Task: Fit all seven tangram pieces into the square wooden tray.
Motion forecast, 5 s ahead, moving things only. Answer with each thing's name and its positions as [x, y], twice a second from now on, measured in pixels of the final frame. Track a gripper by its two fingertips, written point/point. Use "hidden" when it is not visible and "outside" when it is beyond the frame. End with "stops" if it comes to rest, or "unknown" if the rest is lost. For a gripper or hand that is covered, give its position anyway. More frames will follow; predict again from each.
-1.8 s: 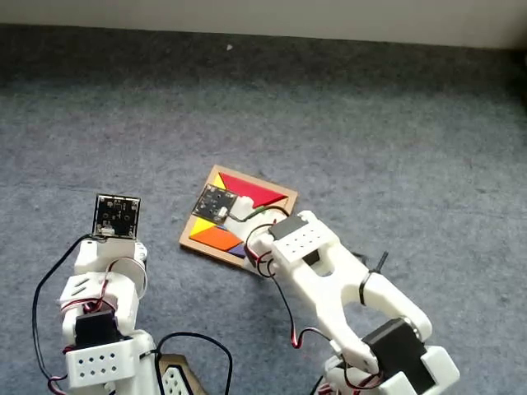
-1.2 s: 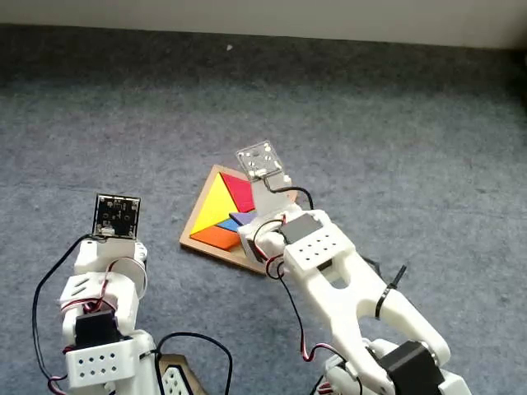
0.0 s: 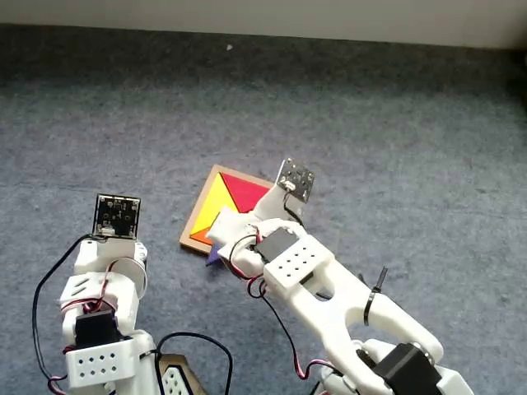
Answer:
purple triangle tangram piece: [226, 246] [226, 246] hidden hidden [249, 253] [249, 253] [249, 251] [249, 249] [254, 234] [259, 219] [260, 220]
right gripper: [236, 242]/[252, 247] [233, 235]/[252, 236] [229, 241]/[246, 239] [226, 252]/[239, 248] [240, 246]/[251, 243] [250, 237]/[262, 235] [253, 238]/[264, 235] [253, 245]/[264, 242] [259, 240]/[269, 237] [265, 232]/[274, 229] [264, 224]/[273, 223]

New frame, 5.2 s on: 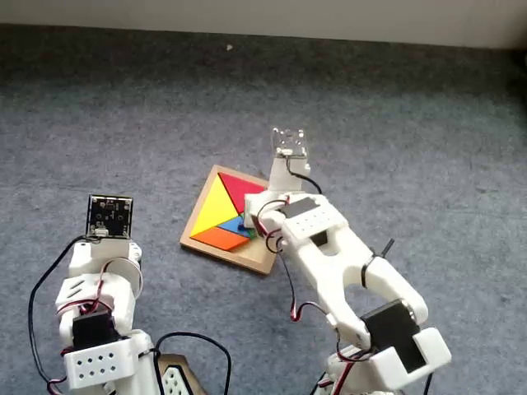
purple triangle tangram piece: [260, 216] [262, 225] [257, 246] stops
left gripper: [116, 246]/[123, 246] [116, 246]/[123, 246] [116, 246]/[123, 246] [116, 246]/[123, 246] [116, 246]/[123, 246] [116, 246]/[123, 246] [116, 246]/[123, 246] [119, 246]/[126, 246] [125, 244]/[132, 244] [126, 245]/[133, 245] [139, 249]/[146, 249]
right gripper: [263, 219]/[273, 217] [263, 225]/[273, 224] [257, 246]/[266, 244] [255, 243]/[264, 241] [254, 235]/[263, 234] [256, 238]/[265, 236] [256, 244]/[265, 242] [267, 228]/[276, 227] [279, 216]/[287, 215] [284, 226]/[290, 224] [324, 217]/[330, 216]

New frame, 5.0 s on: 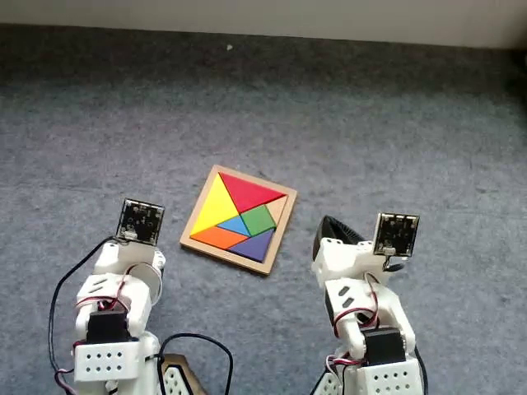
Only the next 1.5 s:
right gripper: [324, 217]/[330, 216] [331, 240]/[338, 239] [339, 263]/[345, 262] [344, 281]/[351, 281]

